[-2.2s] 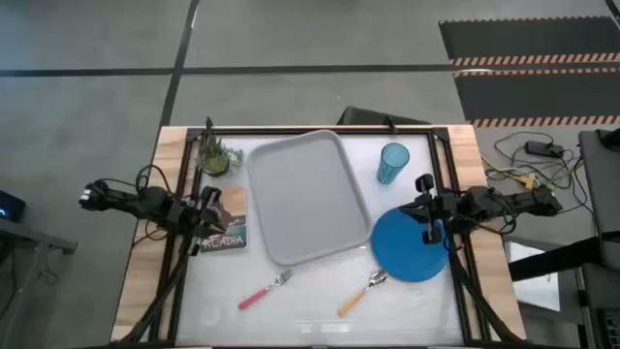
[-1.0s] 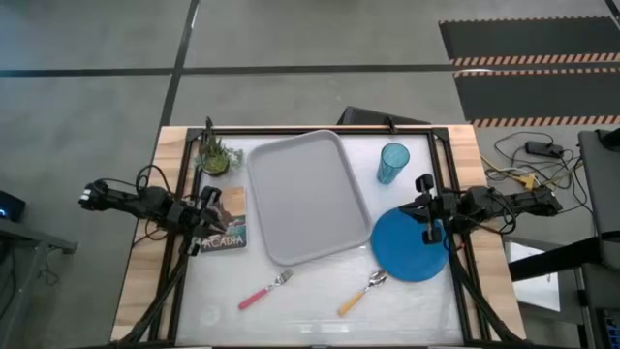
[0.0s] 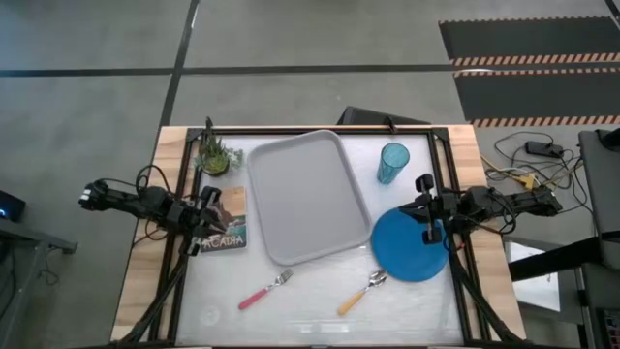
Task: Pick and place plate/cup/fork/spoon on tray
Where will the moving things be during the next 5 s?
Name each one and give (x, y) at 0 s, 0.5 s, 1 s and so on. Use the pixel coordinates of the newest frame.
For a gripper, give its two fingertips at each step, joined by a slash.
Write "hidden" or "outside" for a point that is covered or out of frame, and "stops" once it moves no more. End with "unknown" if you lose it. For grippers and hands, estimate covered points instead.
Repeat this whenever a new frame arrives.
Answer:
robot's left gripper: (228, 233)/(227, 234) (226, 232)/(226, 233) (196, 216)/(196, 217) (196, 215)/(196, 216) (216, 177)/(216, 178) (240, 170)/(241, 171) stops
robot's right gripper: (395, 211)/(395, 211) (396, 210)/(396, 210) (400, 207)/(399, 206) (400, 192)/(400, 192) (400, 185)/(400, 185) (385, 176)/(385, 175) (385, 167)/(386, 167) (390, 156)/(390, 156) (383, 155)/(384, 154) (379, 157)/(388, 152) (378, 161)/(381, 159)

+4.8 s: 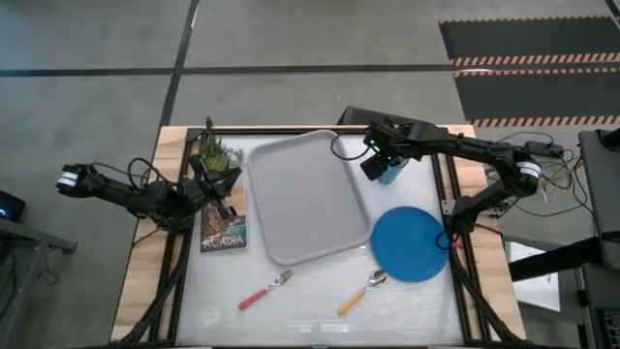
teal plastic cup: (392, 163) (391, 158) (367, 137) (342, 131) (330, 136) stops
robot's left gripper: (240, 169)/(241, 169) (240, 168)/(240, 169) (240, 168)/(240, 169) (240, 168)/(240, 169) (240, 168)/(240, 169) (240, 168)/(240, 169) (240, 168)/(240, 169) (241, 169)/(241, 170) (244, 171)/(244, 172) (249, 174)/(249, 175) (266, 193)/(266, 194)
robot's right gripper: (376, 162)/(385, 156) (380, 156)/(380, 156) (360, 138)/(360, 138) (329, 132)/(329, 132) (323, 140)/(323, 139) (321, 140)/(322, 137) (318, 137)/(322, 131) (313, 169)/(314, 162) (324, 204)/(325, 196) (340, 215)/(340, 207) (361, 214)/(361, 206)

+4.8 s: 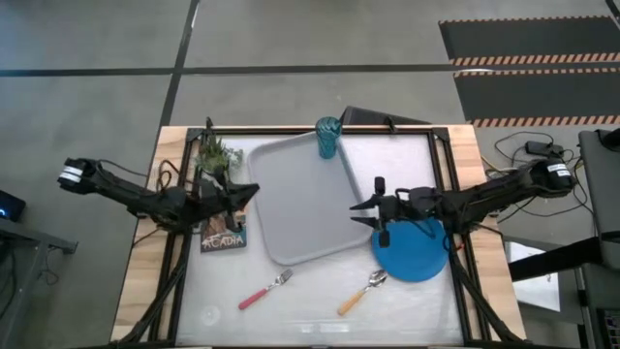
spoon with orange handle: (362, 293) (362, 293) (362, 293) (362, 293) (362, 293) (362, 293) (362, 293) (357, 290) (341, 265) (325, 238) (331, 233)
robot's left gripper: (259, 187)/(260, 187) (274, 201)/(274, 201) (286, 218)/(286, 219) (298, 228)/(298, 228) (299, 227)/(299, 228) (299, 227)/(299, 228) (299, 227)/(299, 228) (289, 219)/(289, 220) (279, 212)/(280, 213) stops
robot's right gripper: (351, 217)/(350, 209) (368, 216)/(368, 208) (373, 253)/(370, 246) (377, 289)/(374, 282) (369, 298)/(366, 291) (364, 300)/(359, 289) (361, 296)/(359, 293) (360, 292)/(359, 291) (338, 264)/(337, 263) (322, 238)/(321, 237) (329, 231)/(328, 230)

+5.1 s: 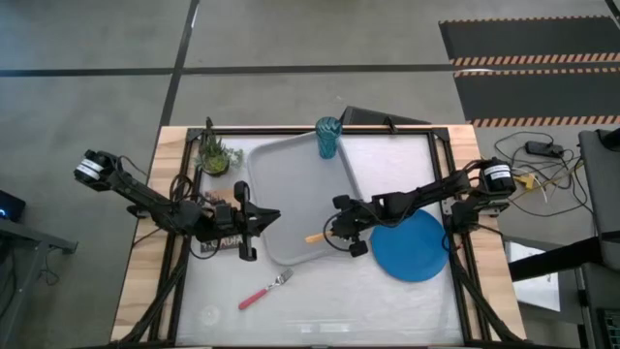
spoon with orange handle: (332, 233) (328, 232) (323, 233) (318, 235) stops
robot's left gripper: (279, 213)/(279, 213) (279, 212)/(280, 213) (279, 213)/(280, 213) (280, 213)/(280, 214) (280, 214)/(280, 215) (285, 218)/(285, 219) (310, 233)/(310, 233) (310, 251)/(310, 251) (304, 248)/(304, 248) (303, 246)/(303, 246) (300, 243)/(300, 243)
robot's right gripper: (330, 232)/(330, 230) (326, 231)/(326, 230) (314, 235)/(314, 234) (316, 236)/(315, 234) (320, 237)/(317, 228) (341, 238)/(339, 230) (353, 227)/(353, 223) (360, 223)/(360, 221) stops

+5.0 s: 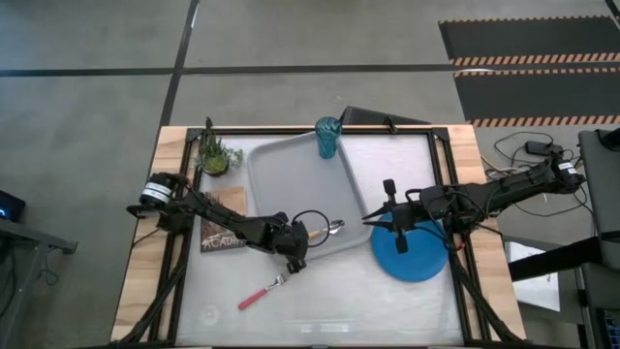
fork with pink handle: (265, 290) (265, 290) (265, 290) (265, 290) (265, 290) (265, 290) (272, 284) (278, 278) (284, 272) (292, 253) (299, 234)
robot's left gripper: (300, 243)/(300, 243) (305, 245)/(305, 245) (290, 277)/(290, 277) (257, 311)/(257, 311) (253, 306)/(253, 306) (260, 294)/(263, 300) (261, 291)/(265, 298) (265, 296)/(266, 298) (281, 275)/(282, 276) (296, 232)/(296, 233) (307, 212)/(308, 214)

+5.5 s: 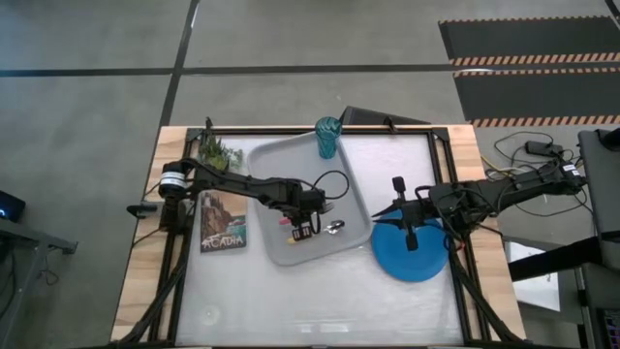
robot's left gripper: (304, 214)/(304, 216) (304, 214)/(304, 216) (308, 213)/(309, 216) (306, 213)/(307, 218) (322, 216)/(323, 222) (341, 233)/(340, 240) (325, 228)/(325, 236) (308, 233)/(307, 241) (302, 238)/(301, 246) stops
robot's right gripper: (373, 220)/(372, 218) (373, 220)/(372, 218) (373, 220)/(372, 218) (373, 220)/(372, 218) (373, 220)/(372, 218) (374, 238)/(374, 236) (389, 265)/(389, 264) (390, 275)/(391, 273) (384, 282)/(389, 273) (381, 273)/(389, 262) (383, 269)/(387, 263)

